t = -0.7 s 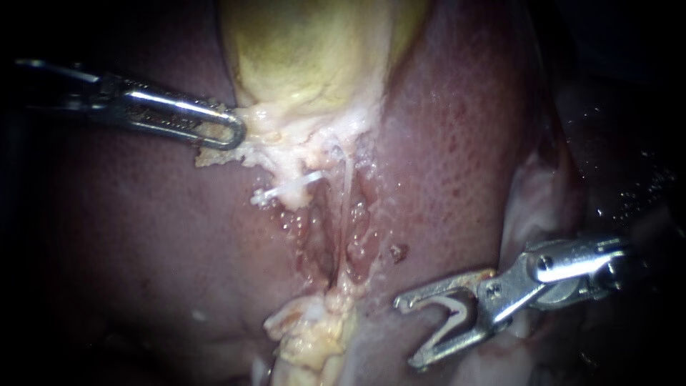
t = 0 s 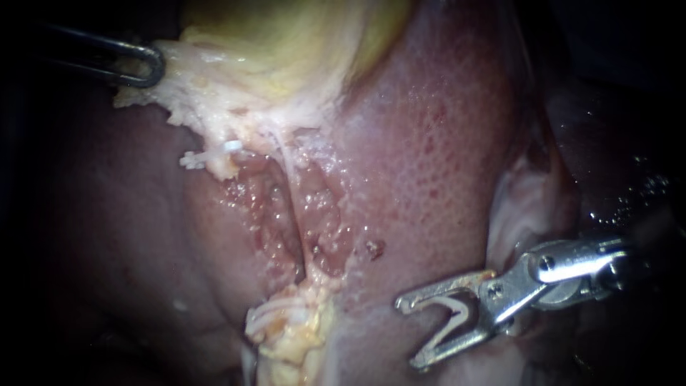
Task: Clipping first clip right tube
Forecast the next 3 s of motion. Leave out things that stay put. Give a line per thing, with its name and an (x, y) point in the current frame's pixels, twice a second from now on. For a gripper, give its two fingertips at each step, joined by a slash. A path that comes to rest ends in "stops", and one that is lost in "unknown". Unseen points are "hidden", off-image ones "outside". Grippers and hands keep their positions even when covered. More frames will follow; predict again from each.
white surgical clip: (443, 321) (411, 293) (370, 249) (325, 249) (314, 284) (308, 301) (305, 294)
yellow gallbladder with white tissue: (273, 59) (278, 61) (280, 62) (281, 63) stops
thin pale tube: (298, 209) (301, 212) (303, 213) (303, 213) (300, 221) (300, 228) (302, 227)
left gripper: (163, 68)/(159, 73) (168, 73)/(164, 78) (170, 75)/(166, 80) stops
right gripper: (398, 306)/(413, 365) (367, 277)/(378, 336) (329, 229)/(333, 285) (289, 228)/(286, 281) (272, 267)/(274, 317) (262, 291)/(266, 324) (260, 289)/(264, 305)

